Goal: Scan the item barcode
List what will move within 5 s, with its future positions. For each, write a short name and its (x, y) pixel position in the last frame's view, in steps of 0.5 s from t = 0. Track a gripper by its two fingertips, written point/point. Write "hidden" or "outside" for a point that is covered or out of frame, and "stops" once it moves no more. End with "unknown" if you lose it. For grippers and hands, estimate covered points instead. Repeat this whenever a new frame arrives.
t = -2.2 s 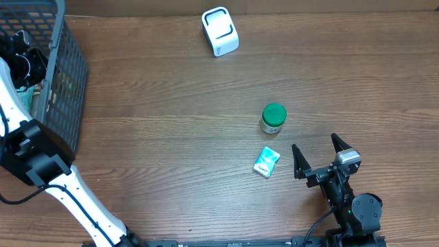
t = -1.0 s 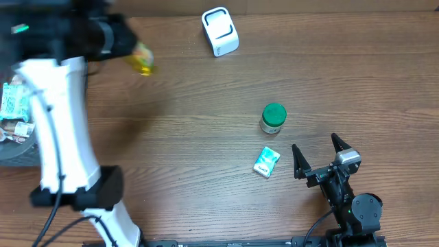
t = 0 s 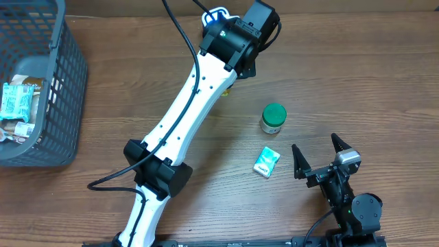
yellow bottle with silver cap: (227, 78) hidden hidden hidden hidden (237, 98) (237, 97) (244, 107) stops
robot's left gripper: (221, 68)/(231, 67) (227, 71)/(237, 71) (217, 75)/(227, 74) (229, 77)/(239, 77) (231, 89)/(241, 89) (236, 86)/(245, 86) (233, 89)/(242, 89) (234, 97)/(251, 99) (231, 83)/(262, 86) (168, 28)/(207, 23) (106, 43)/(143, 29)

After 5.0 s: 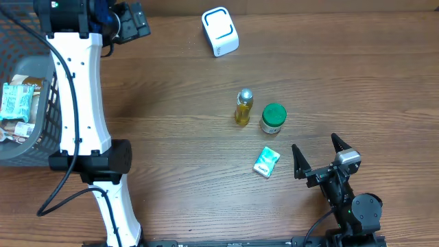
robot's left gripper: (106, 43)/(143, 29) (103, 44)/(141, 29) (103, 44)/(141, 29) (103, 40)/(141, 25) (103, 39)/(141, 25) (99, 37)/(137, 23) (98, 35)/(137, 23) (86, 21)/(128, 12) outside outside outside/(9, 60)

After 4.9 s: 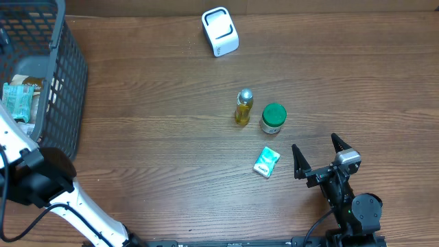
brown and cream snack bag: (22, 110) (22, 110) (22, 110) (23, 111) (25, 112) (25, 112) (25, 112) (24, 111) (23, 110) (1, 60) (45, 40)
teal wrapped packet: (16, 102) (16, 102) (17, 103) (18, 106) (20, 110) (22, 109) (22, 109) (22, 108) hidden hidden (29, 29)
robot's left gripper: outside/(2, 42) outside/(20, 77) (16, 105)/(35, 102) (21, 114)/(22, 114) (9, 115)/(9, 115) outside/(30, 114) (6, 118)/(44, 116) (12, 119)/(48, 118) (24, 119)/(29, 118) outside (48, 47)/(54, 44)

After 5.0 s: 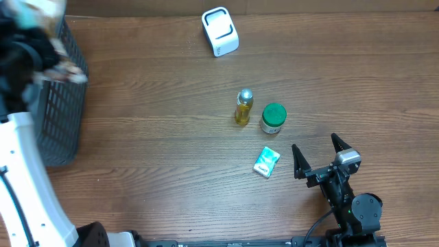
brown and cream snack bag: (45, 40) (170, 80) (189, 108) (193, 117) (195, 123) stops
teal wrapped packet: (29, 29) (167, 74) (188, 104) (193, 113) (194, 115) stops
robot's left gripper: (48, 47)/(54, 44) (167, 89)/(172, 88) (182, 118)/(186, 116) (188, 127)/(193, 125) (182, 133)/(213, 127) (142, 93)/(177, 85) (116, 97)/(151, 85) stops

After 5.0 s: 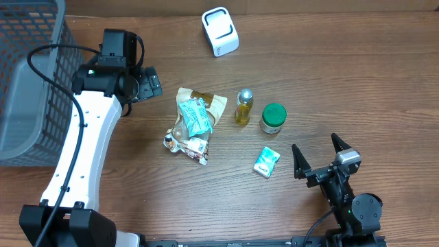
jar with green lid: (273, 119) (273, 119) (273, 119) (273, 119) (273, 119) (273, 119) (273, 119) (274, 119) (282, 120) (290, 120) (291, 121)
robot's right gripper: (295, 146)/(330, 135) (294, 146)/(328, 133) (294, 150)/(325, 139) (315, 129)/(353, 128) (285, 100)/(318, 106) (274, 101)/(304, 116) (261, 104)/(291, 117) (264, 113)/(289, 124) (277, 115)/(297, 122) (279, 118)/(311, 124) (278, 114)/(310, 116)

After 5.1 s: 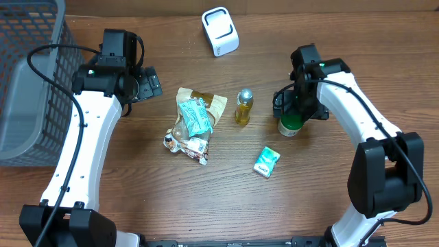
jar with green lid: (291, 121) (291, 121) (291, 121) (291, 121) (292, 117) (299, 93) (270, 52) (242, 13) (231, 8) (225, 9) (223, 10)
robot's right gripper: (277, 115)/(308, 116) (278, 120)/(305, 121) (277, 122)/(304, 123) (278, 124)/(305, 125) (282, 124)/(300, 124) (289, 94)/(308, 94) (282, 41)/(302, 41) (234, 16)/(253, 15) (222, 1)/outside (219, 1)/outside (216, 2)/outside

